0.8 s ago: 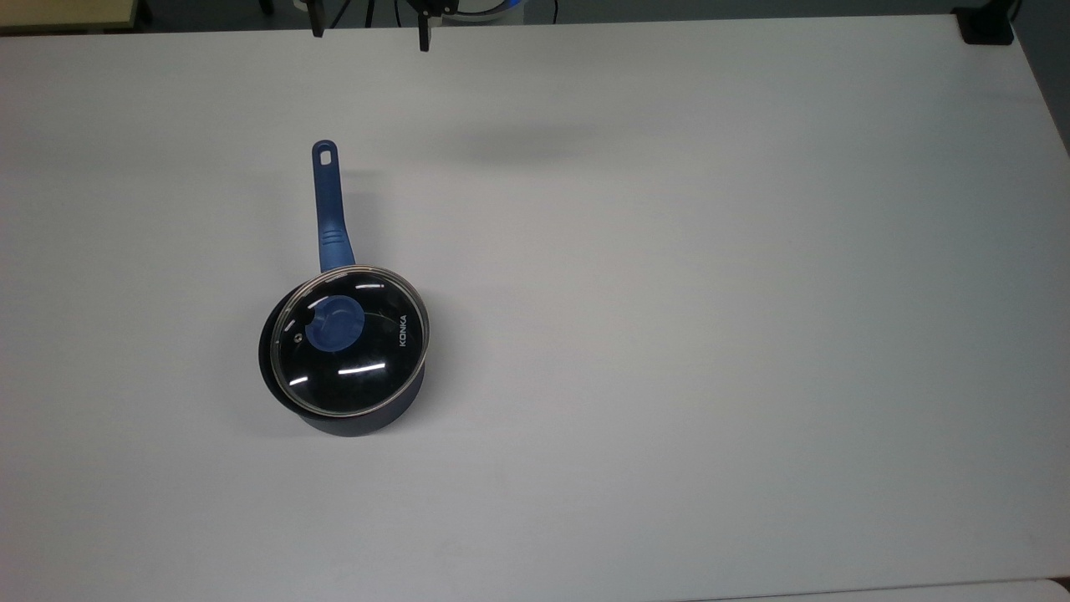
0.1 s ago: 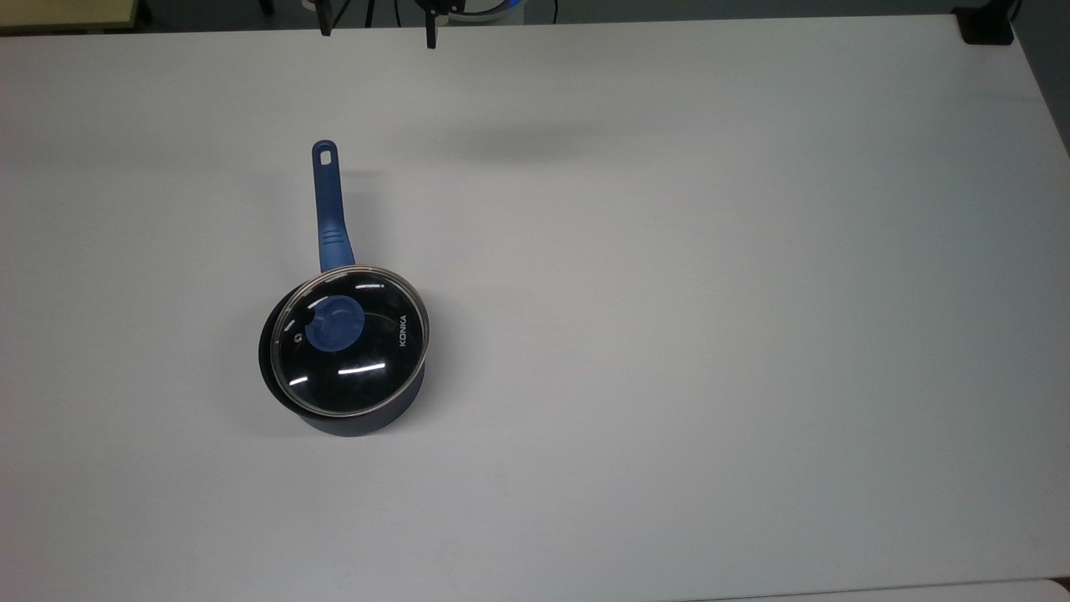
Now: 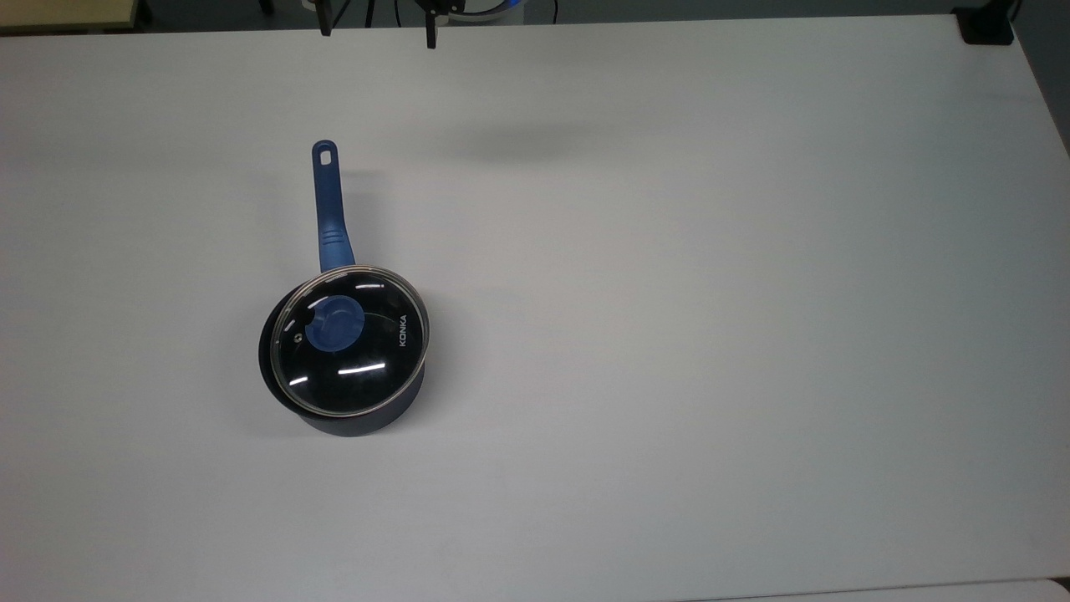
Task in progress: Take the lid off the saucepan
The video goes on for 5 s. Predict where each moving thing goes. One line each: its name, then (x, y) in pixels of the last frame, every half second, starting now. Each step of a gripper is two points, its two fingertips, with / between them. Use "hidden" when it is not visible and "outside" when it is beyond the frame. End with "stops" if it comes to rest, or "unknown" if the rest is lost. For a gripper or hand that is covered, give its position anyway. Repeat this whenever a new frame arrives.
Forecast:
glass lid with blue knob: (349, 341) (349, 341) (349, 341) (347, 342) (344, 343) (345, 337) (338, 314) (362, 244) (449, 173) (479, 160) (465, 166)
gripper: (330, 32)/(425, 43) (336, 31)/(430, 36) (306, 97)/(401, 96) (278, 223)/(362, 243) (295, 302)/(360, 337) (307, 332)/(348, 358) (307, 337)/(335, 354) (312, 243)/(347, 256) (429, 189)/(464, 194) (481, 169)/(511, 170) (447, 185)/(476, 186)

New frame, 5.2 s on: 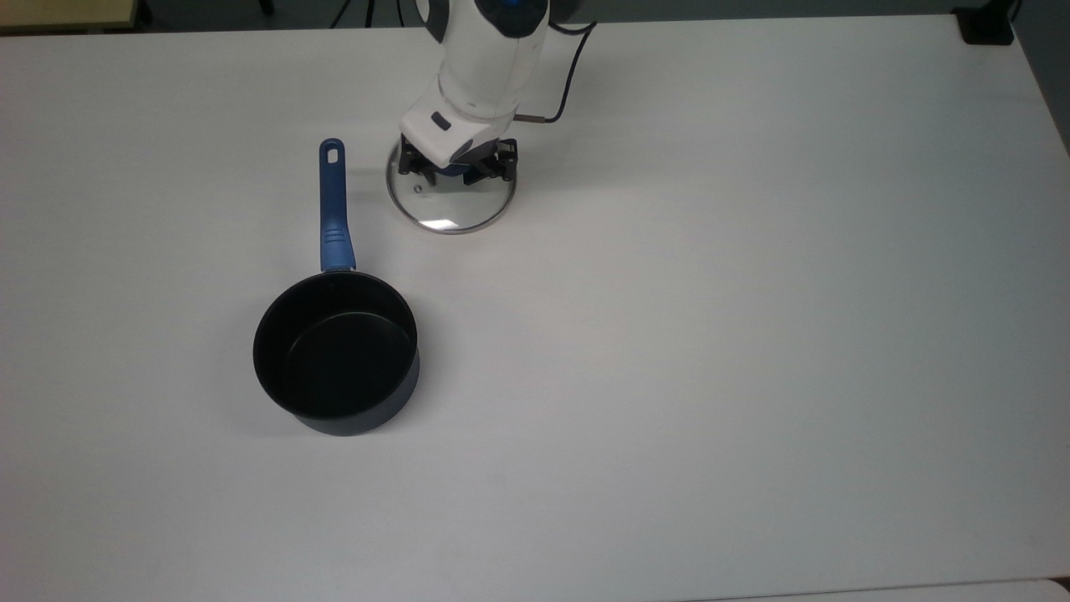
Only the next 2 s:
gripper: (433, 188)/(466, 190) (406, 181)/(474, 191) (402, 75)/(485, 99) (383, 18)/(469, 37) (360, 46)/(454, 50)

